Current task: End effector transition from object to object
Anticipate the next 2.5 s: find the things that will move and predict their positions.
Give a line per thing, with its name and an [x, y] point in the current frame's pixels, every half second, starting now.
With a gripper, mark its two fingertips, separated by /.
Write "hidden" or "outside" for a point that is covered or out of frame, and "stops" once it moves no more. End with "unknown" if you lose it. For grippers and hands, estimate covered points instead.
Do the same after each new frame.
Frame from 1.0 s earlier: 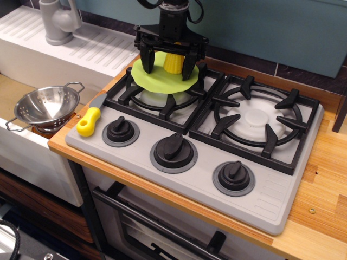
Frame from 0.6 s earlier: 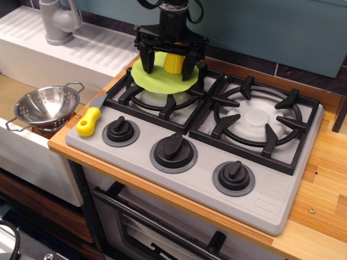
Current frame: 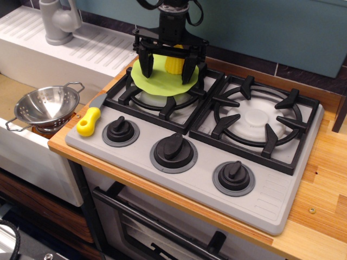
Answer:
black robot gripper: [147, 77]/[185, 84] [143, 83]/[182, 90] [136, 84]/[176, 93] [115, 88]/[154, 97] [98, 91]/[135, 101] [88, 99]/[123, 110]

